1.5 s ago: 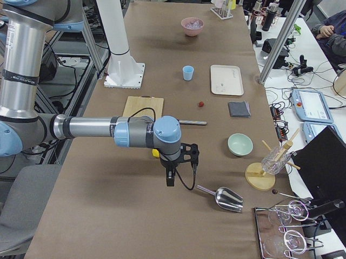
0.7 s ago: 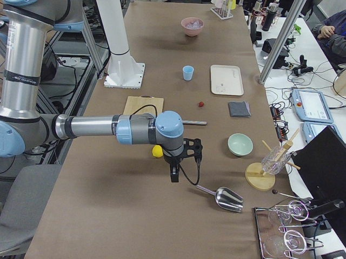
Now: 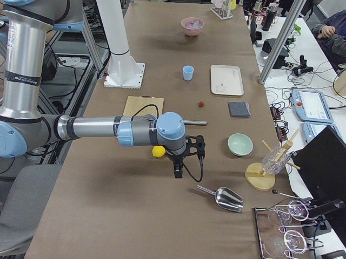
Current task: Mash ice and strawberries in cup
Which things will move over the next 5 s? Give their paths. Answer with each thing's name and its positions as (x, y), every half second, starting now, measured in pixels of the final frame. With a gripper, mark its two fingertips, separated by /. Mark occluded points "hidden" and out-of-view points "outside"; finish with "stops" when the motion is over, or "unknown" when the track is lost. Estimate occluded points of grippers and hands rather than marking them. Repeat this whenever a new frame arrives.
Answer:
robot's left gripper: outside outside outside outside outside/(198, 0) (199, 7)/(196, 12) (195, 19)/(192, 23) (193, 20)/(190, 25) (192, 23)/(190, 27) stops
robot's right gripper: (180, 154)/(180, 173) (180, 152)/(182, 172) (184, 149)/(186, 168) (191, 136)/(192, 155) (200, 122)/(200, 138) (202, 113)/(202, 128) stops

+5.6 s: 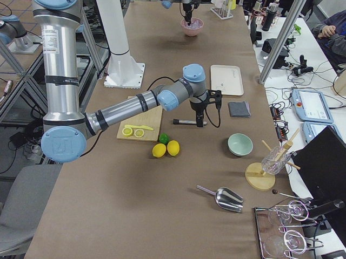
clear ice cube: (189, 25) (193, 29) (197, 33) (196, 41) (192, 51) (188, 62) hidden hidden hidden hidden hidden
robot's left gripper: (191, 23)/(190, 24) (195, 21)/(194, 22) (200, 28)/(200, 28) (198, 43)/(198, 44) (191, 57)/(191, 57) (188, 64)/(187, 64) (187, 65)/(187, 66) (189, 65)/(188, 65) (190, 64)/(189, 65) (189, 61)/(188, 64) (190, 49)/(186, 55)
robot's right gripper: (202, 112)/(201, 126) (202, 112)/(202, 126) (202, 112)/(202, 126) (202, 113)/(202, 127) (201, 116)/(201, 131) (201, 119)/(200, 134) stops

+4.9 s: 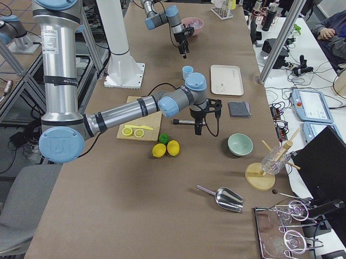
robot's left gripper: (189, 53)/(186, 58) (193, 37)/(189, 43) (199, 22)/(193, 28) (200, 20)/(194, 24) (195, 18)/(190, 22) (192, 17)/(188, 22) (190, 21)/(186, 25) (189, 23)/(185, 27) (187, 24)/(184, 28) stops

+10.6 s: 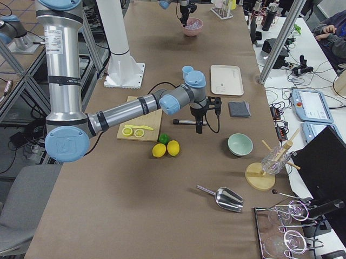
clear ice cube: (185, 26) (190, 23) (198, 24) (198, 37) (194, 52) (192, 58) (189, 64) (186, 66) hidden hidden hidden
robot's left gripper: (186, 26)/(185, 27) (193, 21)/(192, 22) (201, 22)/(200, 24) (199, 38)/(198, 39) (195, 53)/(194, 54) (192, 60)/(192, 61) (190, 64)/(190, 65) (187, 66)/(187, 67) (191, 64)/(191, 65) (192, 64)/(191, 65) (192, 60)/(190, 65)

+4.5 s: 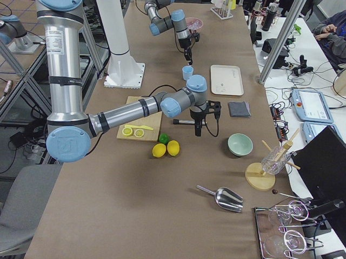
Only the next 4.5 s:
robot's left gripper: (192, 64)/(191, 65) (192, 60)/(190, 65) (193, 52)/(190, 58) (200, 35)/(195, 41) (205, 19)/(200, 25) (203, 15)/(197, 20) (202, 19)/(197, 23) (201, 20)/(197, 25) (199, 23)/(195, 27) (198, 24)/(193, 28)

